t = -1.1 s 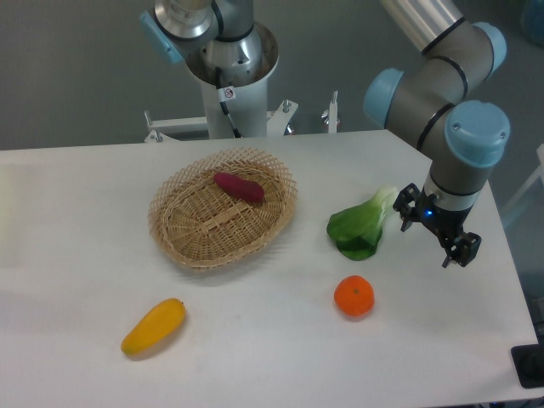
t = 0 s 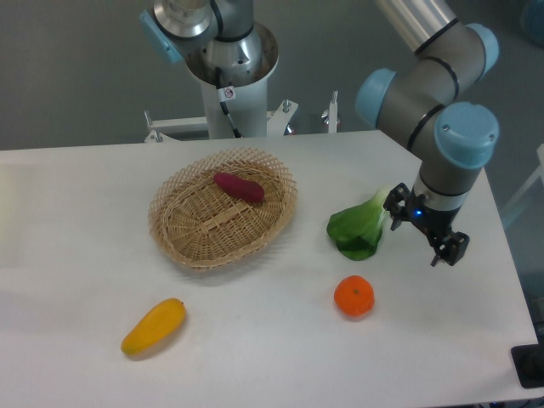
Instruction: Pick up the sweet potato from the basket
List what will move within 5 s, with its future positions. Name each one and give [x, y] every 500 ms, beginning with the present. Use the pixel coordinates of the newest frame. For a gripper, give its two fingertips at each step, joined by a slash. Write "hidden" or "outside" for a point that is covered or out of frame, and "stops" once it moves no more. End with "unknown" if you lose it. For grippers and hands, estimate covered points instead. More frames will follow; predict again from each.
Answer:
purple sweet potato: [239, 187] [239, 187] [239, 187] [239, 187] [239, 187] [239, 187] [239, 187] [239, 190] [244, 193] [269, 204] [304, 218]
gripper: [437, 260]/[399, 228] [392, 252]/[359, 220] [318, 238]/[294, 204] [280, 227]/[262, 192] [258, 208]/[251, 172] [248, 205]/[242, 168] [248, 207]/[242, 171] [246, 201]/[242, 182] [251, 200]/[249, 189] [267, 207]/[262, 195] [305, 218]/[298, 207]

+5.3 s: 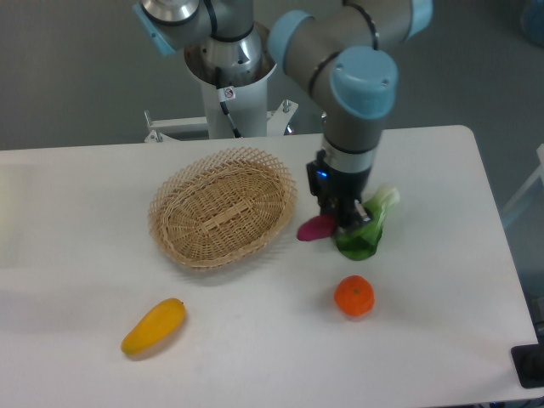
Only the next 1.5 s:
purple sweet potato: [324, 225] [384, 248] [422, 258] [429, 261]
gripper: [334, 230]/[326, 220] [390, 252]/[379, 243] [431, 262]/[420, 253] [440, 263]/[428, 254]

